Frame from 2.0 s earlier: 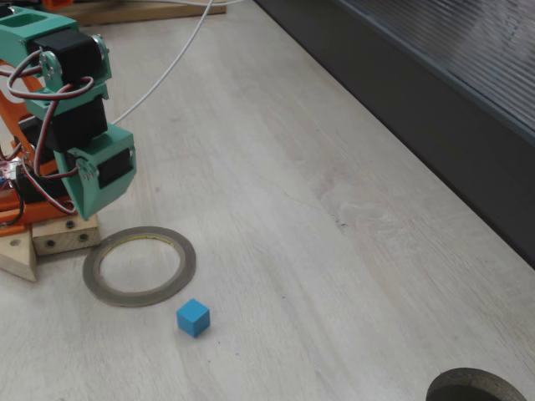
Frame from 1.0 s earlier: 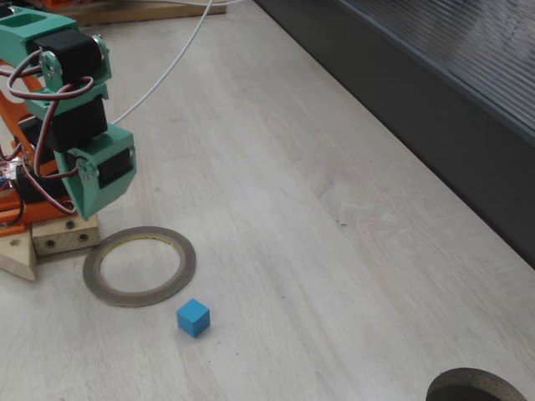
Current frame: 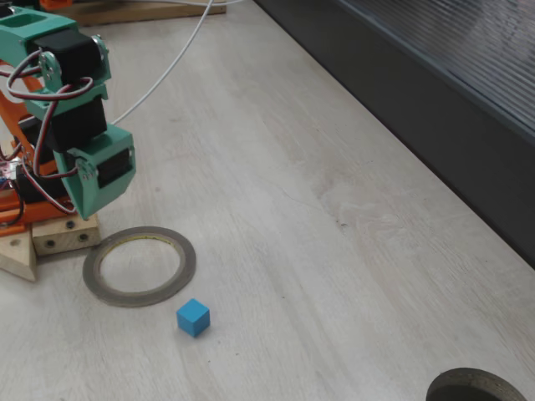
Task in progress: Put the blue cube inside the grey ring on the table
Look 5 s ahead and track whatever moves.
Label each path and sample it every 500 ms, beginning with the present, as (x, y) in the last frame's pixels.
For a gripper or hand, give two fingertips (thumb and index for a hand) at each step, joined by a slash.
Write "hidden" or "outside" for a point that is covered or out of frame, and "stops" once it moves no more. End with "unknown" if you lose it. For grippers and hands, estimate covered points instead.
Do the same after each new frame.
human hand on the right: outside outside (79, 4)/(85, 14) (80, 6)/(86, 18) (81, 10)/(88, 24) (83, 12)/(91, 26) (86, 11)/(96, 22) (89, 13)/(102, 20) (92, 16)/(103, 23) (95, 22)/(107, 28) (97, 15)/(106, 29)
gripper: (109, 230)/(109, 230) (116, 239)/(116, 239) (148, 267)/(148, 267) (171, 299)/(171, 299) (174, 339)/(174, 339) (173, 339)/(173, 339) (175, 338)/(175, 338) (175, 339)/(159, 349) (159, 320)/(123, 342) (159, 320)/(123, 342) (173, 338)/(137, 361)

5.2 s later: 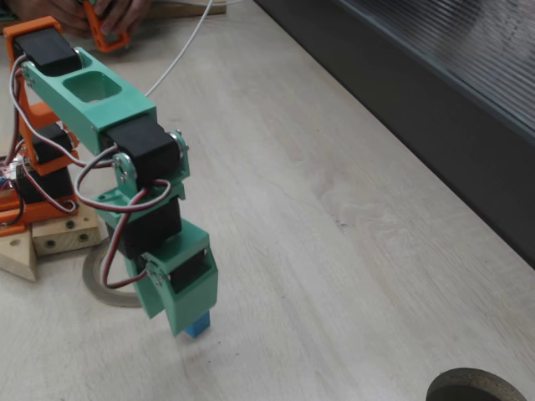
blue cube: (193, 317) (193, 317) (193, 317) (186, 313) (181, 310) (181, 310) (174, 286) (162, 250) (119, 219) (113, 228) (114, 239)
human hand on the left: (77, 10)/(89, 27) (83, 12)/(100, 33) (88, 12)/(109, 38) (81, 11)/(98, 35) (75, 10)/(89, 32) outside outside outside outside outside outside
gripper: (174, 338)/(138, 362) (187, 332)/(157, 356) (187, 330)/(158, 354) (187, 330)/(168, 346) (187, 330)/(177, 338) (187, 330)/(177, 338) (195, 320)/(185, 329) (174, 278)/(163, 286) (127, 237)/(116, 243) (118, 244)/(107, 250) (119, 256)/(108, 262)

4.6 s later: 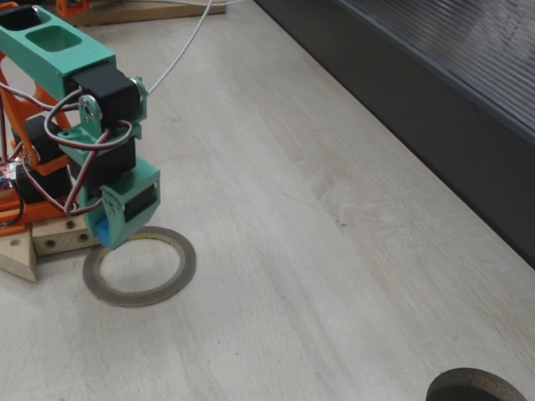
blue cube: (113, 231) (114, 241) (129, 239) (130, 239) (130, 245) (137, 252) (136, 253) (139, 255) (142, 257) stops
human hand on the right: outside outside (85, 5)/(90, 13) (81, 8)/(87, 16) (79, 11)/(84, 21) (81, 13)/(86, 23) (81, 12)/(86, 22) (82, 15)/(88, 26) (83, 19)/(89, 29) (81, 14)/(89, 22) (79, 3)/(88, 8)
gripper: (119, 248)/(108, 254) (121, 258)/(111, 264) (135, 264)/(125, 270) (139, 253)/(131, 260) (134, 254)/(126, 262) (145, 265)/(137, 273) (145, 266)/(137, 273) (144, 265)/(136, 273) (144, 266)/(129, 279) (141, 264)/(118, 285) (143, 251)/(119, 273)

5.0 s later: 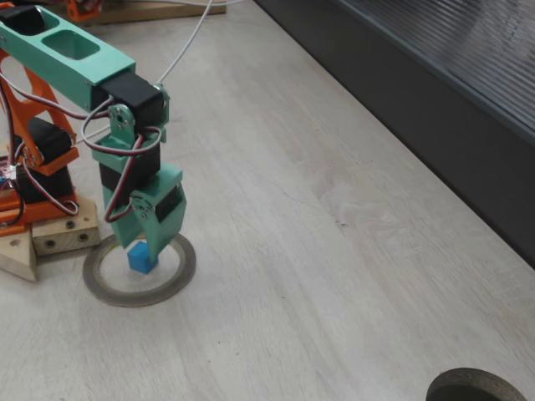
gripper: (143, 251)/(119, 273) (143, 242)/(118, 263) (144, 242)/(118, 263) (144, 242)/(123, 259) (143, 240)/(143, 240) (113, 239)/(113, 239) (105, 228)/(105, 228) (102, 216)/(102, 216) stops

